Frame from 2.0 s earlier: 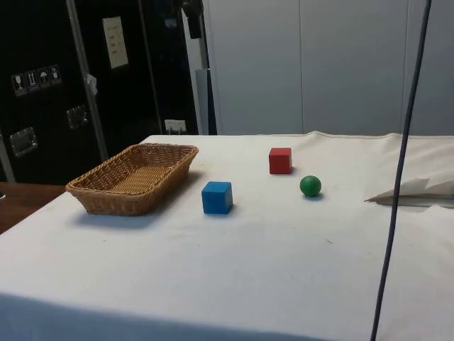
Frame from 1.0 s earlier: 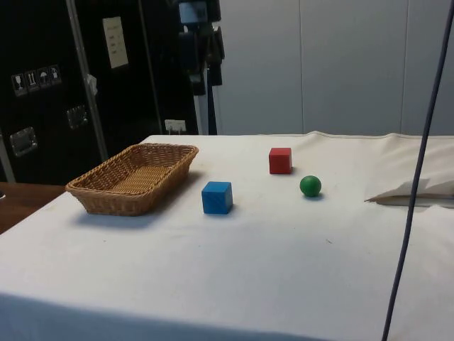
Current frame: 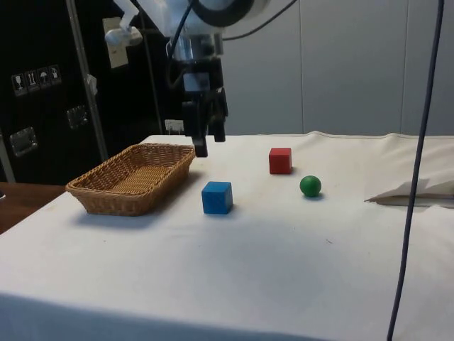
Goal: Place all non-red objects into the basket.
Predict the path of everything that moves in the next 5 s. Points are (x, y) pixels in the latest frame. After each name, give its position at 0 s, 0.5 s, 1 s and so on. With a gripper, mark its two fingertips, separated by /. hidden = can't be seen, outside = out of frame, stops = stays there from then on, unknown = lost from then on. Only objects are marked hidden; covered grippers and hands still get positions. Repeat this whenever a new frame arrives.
blue cube: (217, 198) (217, 198) (217, 198) (217, 198) (217, 198) (216, 196) (211, 180) (201, 155) (191, 130) (180, 111) (164, 118)
black two-finger gripper: (201, 156)/(220, 140) (205, 167)/(223, 151) (208, 191)/(223, 173) (209, 205)/(224, 186) (210, 209)/(224, 192) (213, 206)/(221, 194) (207, 192)/(216, 179) (197, 166)/(206, 155) (187, 140)/(196, 131) (176, 121)/(185, 113) (160, 128)/(170, 118)

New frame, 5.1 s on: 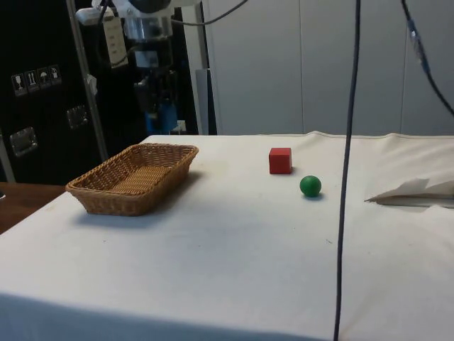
blue cube: (161, 119) (152, 131) (147, 151) (148, 163) stops
black two-finger gripper: (157, 129)/(167, 119) (147, 141)/(157, 131) (143, 159)/(152, 149) (140, 169)/(155, 153) (139, 158)/(156, 143) (138, 146)/(156, 133) (141, 121)/(161, 110) (146, 96)/(167, 87) (156, 71)/(177, 66) (170, 58)/(190, 58) (188, 56)/(206, 58)

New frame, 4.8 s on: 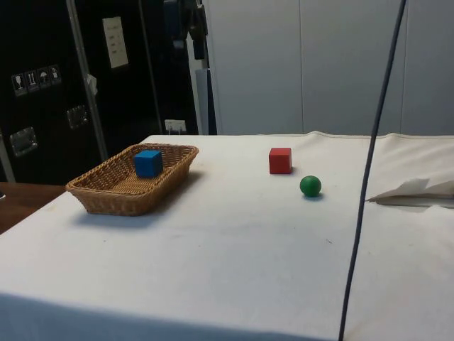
black two-finger gripper: (179, 55)/(199, 58) (200, 59)/(216, 58) (225, 71)/(238, 70) (249, 91)/(258, 87) (272, 111)/(277, 104) (286, 128)/(288, 119) (299, 144)/(298, 133) (304, 156)/(302, 143) (310, 168)/(307, 153) (312, 176)/(309, 160) (312, 182)/(309, 166)

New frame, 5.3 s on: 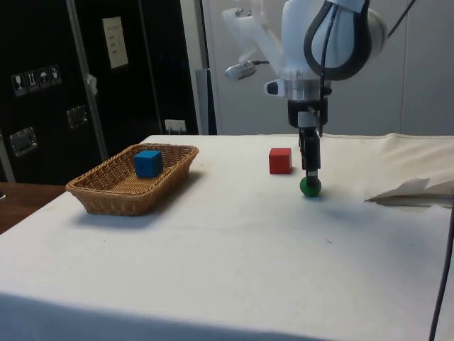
green ball: (310, 186) (310, 186) (310, 186) (311, 184) (313, 182) (312, 180) (311, 176) (299, 166) (274, 151) (246, 134) (221, 119)
black two-finger gripper: (312, 185)/(309, 169) (310, 190)/(306, 173) (311, 196)/(306, 178) (313, 196)/(309, 179) (314, 192)/(310, 177) (315, 190)/(312, 177) (313, 187)/(311, 175) (300, 176)/(299, 165) (275, 161)/(275, 151) (247, 144)/(248, 135) (221, 129)/(224, 121)

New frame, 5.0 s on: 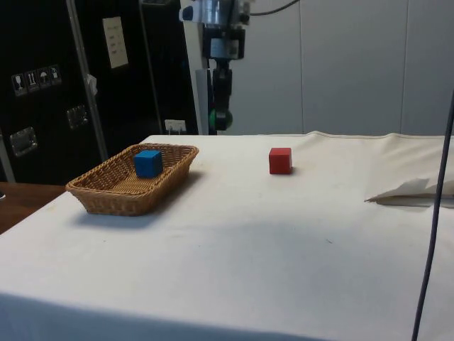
green ball: (221, 119) (188, 124) (170, 137) (152, 151) (143, 162) (146, 168) (150, 175) (157, 175) (165, 171) stops
black two-finger gripper: (221, 129)/(224, 121) (187, 134)/(192, 124) (168, 147)/(174, 137) (149, 160)/(156, 149) (136, 171)/(144, 159) (130, 178)/(140, 163) (124, 184)/(136, 168) (124, 176)/(137, 160) (127, 157)/(142, 144) (132, 136)/(147, 125) (136, 115)/(152, 107)

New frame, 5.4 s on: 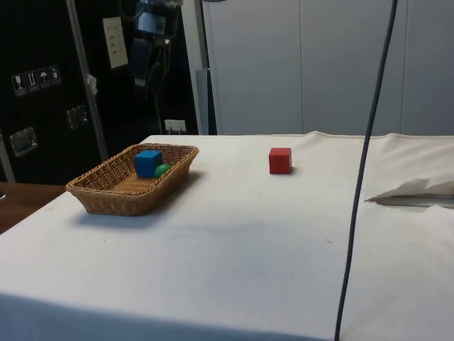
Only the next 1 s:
black two-finger gripper: (140, 99)/(156, 92) (142, 91)/(159, 85) (143, 83)/(163, 78)

